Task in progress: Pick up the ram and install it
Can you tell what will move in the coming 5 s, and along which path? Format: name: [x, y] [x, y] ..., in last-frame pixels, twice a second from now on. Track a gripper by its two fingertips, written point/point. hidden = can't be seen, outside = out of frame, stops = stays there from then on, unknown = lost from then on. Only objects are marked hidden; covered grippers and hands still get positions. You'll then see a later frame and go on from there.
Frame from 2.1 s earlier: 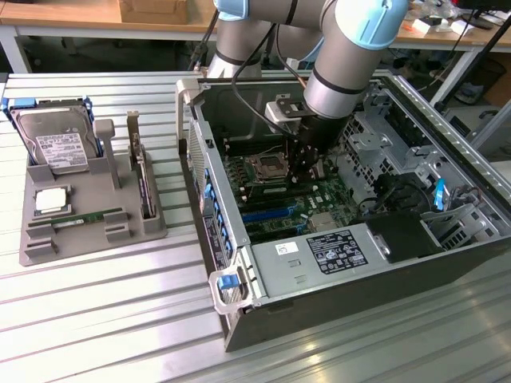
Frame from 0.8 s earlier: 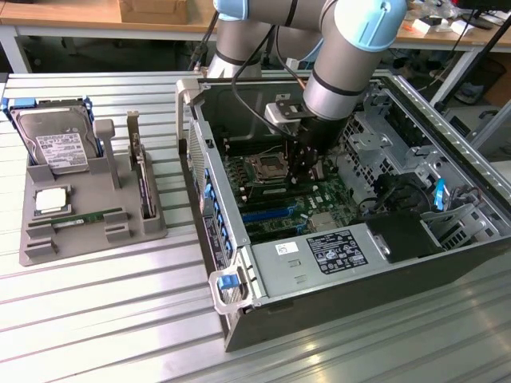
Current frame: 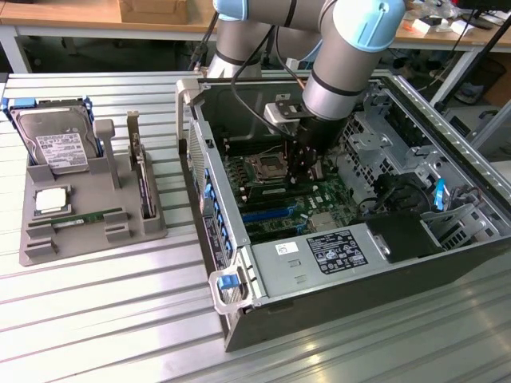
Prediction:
gripper: [288, 185]/[289, 185] [288, 185]/[289, 186] [288, 185]/[289, 186] [288, 182]/[290, 186] [292, 172]/[294, 176] [303, 170]/[303, 170] [321, 168]/[321, 168] [336, 161]/[336, 161] [339, 157]/[339, 157] [335, 160]/[335, 160] [326, 168]/[326, 168]

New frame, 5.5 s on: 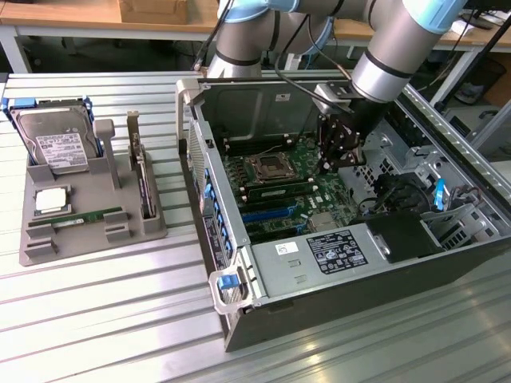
gripper: [320, 172]/[320, 172] [314, 176]/[314, 176] [311, 179]/[311, 179] [310, 180]/[310, 180] [308, 177]/[308, 177] [295, 179]/[295, 179] [283, 181]/[283, 181] [273, 182]/[273, 182] [261, 184]/[261, 184] [259, 185]/[259, 185] [257, 188]/[257, 188]

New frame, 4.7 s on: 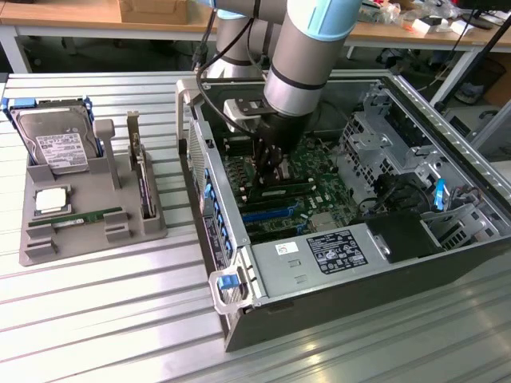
gripper: [258, 186]/[258, 186] [257, 188]/[257, 188] [257, 187]/[257, 187] [270, 185]/[270, 185] [290, 182]/[290, 182] [308, 179]/[308, 179] [321, 176]/[322, 176] [329, 168]/[329, 168] stops

